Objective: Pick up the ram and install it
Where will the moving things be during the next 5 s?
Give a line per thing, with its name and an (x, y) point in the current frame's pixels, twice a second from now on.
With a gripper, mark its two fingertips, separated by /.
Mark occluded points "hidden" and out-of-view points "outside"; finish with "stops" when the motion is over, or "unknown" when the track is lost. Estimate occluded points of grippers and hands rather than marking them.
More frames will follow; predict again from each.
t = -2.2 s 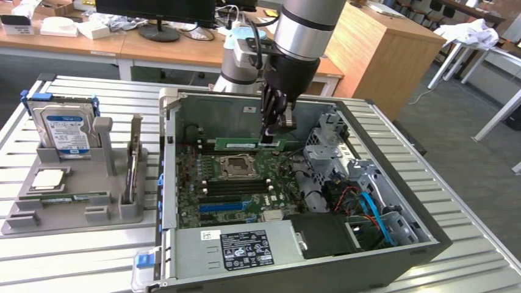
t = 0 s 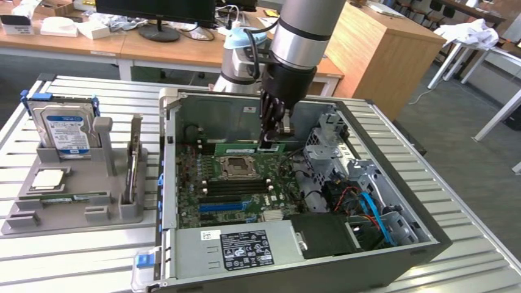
green RAM stick: (249, 150) (249, 151) (248, 153) (248, 154) (247, 156) (246, 159) (245, 161) (245, 163) (244, 165) stops
gripper: (263, 146)/(264, 147) (263, 146)/(264, 147) (263, 148)/(263, 149) (262, 150)/(262, 151) (261, 153)/(262, 153) (261, 155)/(261, 156) (260, 158)/(260, 158) (259, 160)/(260, 160) (259, 162)/(259, 162) stops

